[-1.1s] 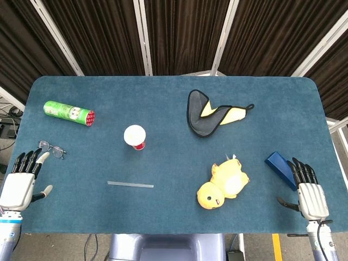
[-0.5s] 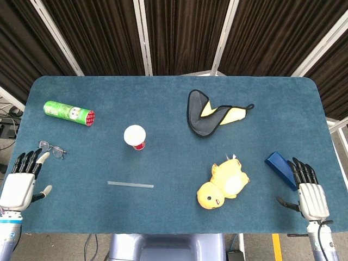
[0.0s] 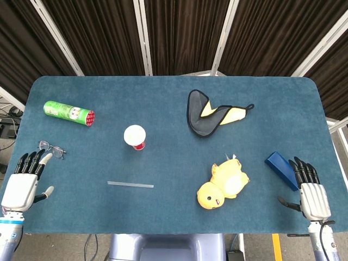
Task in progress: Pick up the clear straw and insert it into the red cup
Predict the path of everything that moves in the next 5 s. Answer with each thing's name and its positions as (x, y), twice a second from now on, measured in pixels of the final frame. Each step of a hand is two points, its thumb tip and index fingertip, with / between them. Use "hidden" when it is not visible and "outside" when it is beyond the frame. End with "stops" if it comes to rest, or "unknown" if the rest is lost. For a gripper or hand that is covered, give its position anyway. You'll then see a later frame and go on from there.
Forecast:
clear straw: (130, 184) (130, 184) (130, 184) (130, 184) (130, 184) (130, 184) (129, 182) (125, 173) (127, 164) (133, 151) (131, 135)
left robot hand: (53, 188)/(51, 154) (69, 185)/(71, 173) (102, 181)/(104, 171) (122, 184)/(126, 176) (131, 189)/(135, 181) (136, 189)/(139, 182) (135, 186)/(137, 182) (132, 176)/(134, 173) (134, 167)/(135, 162) (140, 152)/(140, 147) (135, 136)/(135, 130)
right robot hand: (278, 197)/(289, 160) (278, 197)/(290, 160) (279, 194)/(294, 158) (281, 191)/(299, 156) stops

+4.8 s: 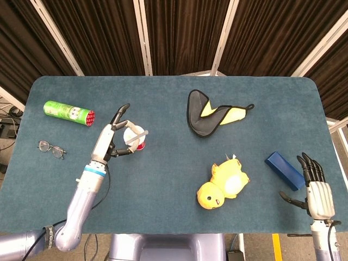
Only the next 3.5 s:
clear straw: (134, 139) (127, 129) (133, 127) (135, 128) (135, 130) (133, 135) (131, 140) (131, 140)
left robot hand: (138, 140)/(138, 134) (129, 130)/(130, 124) (136, 127)/(136, 122) (137, 128)/(138, 123) (137, 129)/(138, 124) (135, 134)/(134, 121) (129, 138)/(126, 118) (93, 160)/(91, 131)

